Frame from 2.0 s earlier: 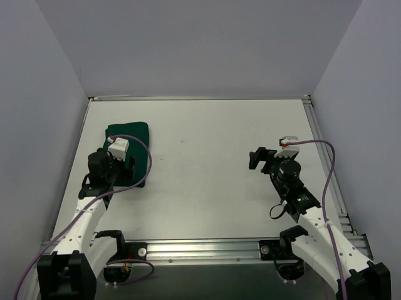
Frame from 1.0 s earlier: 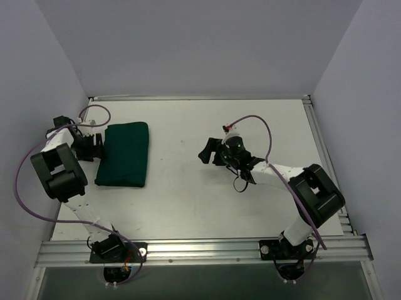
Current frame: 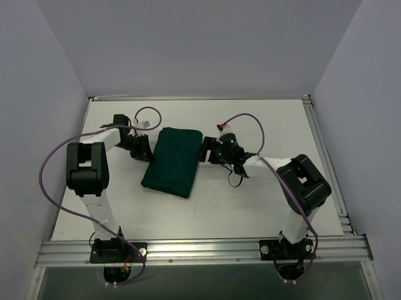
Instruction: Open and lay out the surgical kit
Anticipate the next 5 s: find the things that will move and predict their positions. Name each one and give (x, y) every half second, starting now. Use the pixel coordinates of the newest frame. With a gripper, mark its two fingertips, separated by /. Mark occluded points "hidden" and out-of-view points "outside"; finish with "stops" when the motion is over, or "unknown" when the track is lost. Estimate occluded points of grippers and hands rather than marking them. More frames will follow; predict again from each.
dark green surgical cloth: (174, 163) (179, 160) (180, 151) (180, 151) (180, 151) (180, 151) (180, 151) (181, 151) (182, 151) (182, 151) (191, 152)
robot's left gripper: (154, 161)/(155, 161) (159, 161)/(160, 161) (159, 153)/(161, 153) (127, 138)/(135, 137) (125, 144)/(133, 143) (125, 145)/(133, 143) (125, 145)/(133, 144) (125, 146)/(133, 145) (127, 146)/(135, 145) (130, 147)/(137, 146) (161, 147)/(169, 154)
robot's right gripper: (196, 155)/(210, 156) (200, 155)/(202, 156) (199, 137)/(209, 137) (152, 167)/(162, 153) (158, 174)/(166, 161) (153, 182)/(160, 168) (158, 178)/(162, 171) (158, 175)/(161, 170) (158, 173)/(162, 167) (163, 164)/(165, 163) (222, 154)/(224, 154)

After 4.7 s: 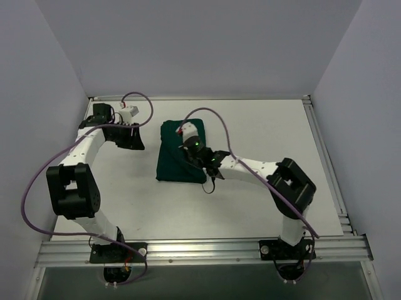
dark green surgical cloth: (182, 151) (199, 153) (207, 154) (207, 154) (204, 153) (190, 151) (189, 151) (188, 152) (188, 152) stops
robot's left gripper: (138, 146)/(145, 148) (182, 154)/(189, 165) (193, 168)/(197, 182) (194, 173)/(194, 174) (169, 144)/(169, 144) (125, 155)/(125, 155) (113, 172)/(116, 170) (129, 134)/(136, 135) (139, 141)/(143, 141) (123, 142)/(130, 141) (125, 128)/(135, 127)
robot's right gripper: (188, 154)/(190, 153) (241, 169)/(243, 170) (250, 172)/(257, 176) (250, 172)/(258, 177) (247, 163)/(257, 168) (245, 162)/(255, 166) (245, 156)/(255, 160) (247, 131)/(252, 133) (243, 136)/(247, 137) (245, 128)/(249, 128) (240, 123)/(247, 124)

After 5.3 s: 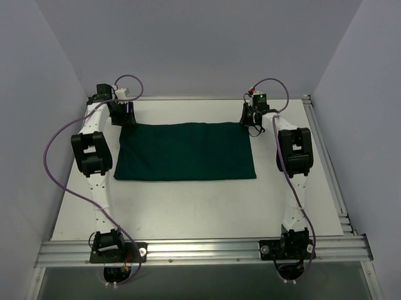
dark green surgical cloth: (185, 152) (185, 152) (185, 152) (186, 154) (187, 158) (190, 164) (192, 167) (192, 167) (191, 168) (190, 171) (189, 175)
robot's left gripper: (126, 125)/(136, 125) (127, 125)/(135, 124) (125, 126)/(136, 125) (122, 118)/(133, 117) (122, 118)/(133, 117) (123, 125)/(135, 126) (109, 158)/(124, 158) (119, 158)/(126, 157) (122, 163)/(122, 163) (116, 169)/(117, 168) (115, 196)/(115, 196)
robot's right gripper: (240, 123)/(243, 123) (240, 123)/(242, 123) (235, 115)/(237, 116) (211, 131)/(212, 130) (195, 205)/(196, 204) (217, 228)/(219, 228) (227, 230)/(229, 229) (229, 229)/(230, 229) (234, 225)/(236, 225) (237, 223)/(238, 223) (244, 215)/(246, 215)

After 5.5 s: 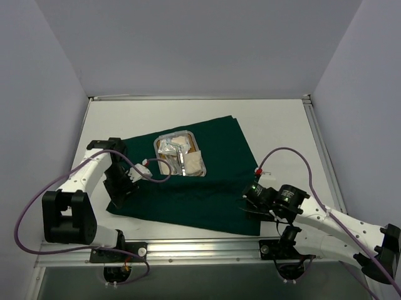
dark green surgical cloth: (189, 178) (189, 178) (189, 179) (189, 178) (185, 171) (173, 151) (170, 148) (170, 148) (170, 148) (170, 149) (171, 156)
metal tray of surgical instruments: (179, 154) (179, 154) (179, 155) (179, 154) (176, 148) (167, 130) (164, 126) (164, 126) (164, 126) (164, 127) (166, 130)
robot's left gripper: (115, 197)/(120, 208) (89, 143)/(104, 151) (103, 153)/(118, 152) (120, 153)/(124, 153) (124, 138)/(124, 138) (114, 115)/(114, 115) (103, 112)/(116, 111) (84, 127)/(100, 126) (90, 168)/(104, 167) (97, 173)/(105, 172) (99, 189)/(99, 189)
robot's right gripper: (246, 216)/(258, 217) (228, 152)/(245, 155) (235, 123)/(250, 124) (229, 129)/(236, 129) (228, 126)/(229, 126) (224, 111)/(225, 112) (218, 103)/(226, 109) (234, 112)/(246, 116) (227, 177)/(240, 178) (224, 185)/(232, 187) (233, 188)/(235, 188)

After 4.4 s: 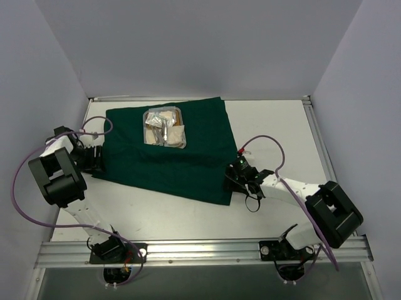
dark green surgical cloth: (170, 148) (170, 153) (172, 165) (171, 169) (170, 170) (170, 170) (170, 170) (170, 171) (171, 175) (176, 179) (177, 179)
metal tray of surgical instruments: (164, 127) (165, 129) (168, 132) (168, 134) (168, 134) (168, 134) (168, 134) (167, 135) (170, 141) (180, 145) (182, 145)
robot's left gripper: (95, 172)/(106, 171) (102, 184)/(102, 184) (98, 213)/(98, 213) (87, 216)/(93, 217) (94, 158)/(101, 161) (122, 145)/(128, 145) (125, 147)/(130, 146) (124, 146)/(129, 146) (122, 149)/(126, 149) (121, 149)/(127, 148) (116, 132)/(129, 132)
robot's right gripper: (223, 185)/(235, 187) (231, 188)/(233, 189) (240, 199)/(242, 200) (238, 204)/(249, 206) (238, 156)/(244, 157) (197, 121)/(203, 121) (184, 126)/(187, 127) (184, 126)/(185, 126) (192, 136)/(194, 136) (205, 141)/(206, 141) (204, 139)/(205, 139)

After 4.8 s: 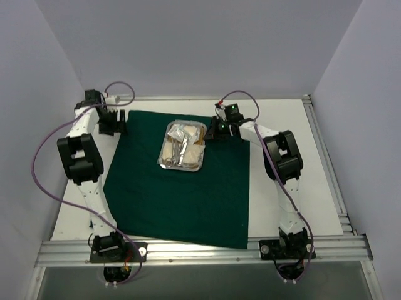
dark green surgical cloth: (177, 179) (177, 178) (176, 178) (166, 173) (169, 171) stops
metal tray of surgical instruments: (182, 145) (182, 144) (181, 143) (179, 141) (189, 142) (195, 142) (195, 142) (197, 145) (203, 153) (208, 155) (209, 155)
robot's left gripper: (115, 135)/(127, 135) (126, 129)/(130, 129) (123, 130)/(123, 130) (107, 133)/(107, 133) (117, 124)/(117, 124) (117, 125)/(117, 125) (118, 125)/(118, 125) (118, 125)/(118, 125) (117, 125)/(117, 125) (117, 126)/(117, 126) (115, 128)/(115, 128)
robot's right gripper: (204, 139)/(206, 139) (203, 138)/(205, 138) (202, 135)/(203, 135) (202, 137)/(203, 137) (211, 139)/(212, 139) (218, 138)/(221, 138) (216, 137)/(218, 138) (217, 139)/(218, 140) (225, 147)/(226, 147) (228, 146)/(229, 147) (227, 145)/(231, 145)

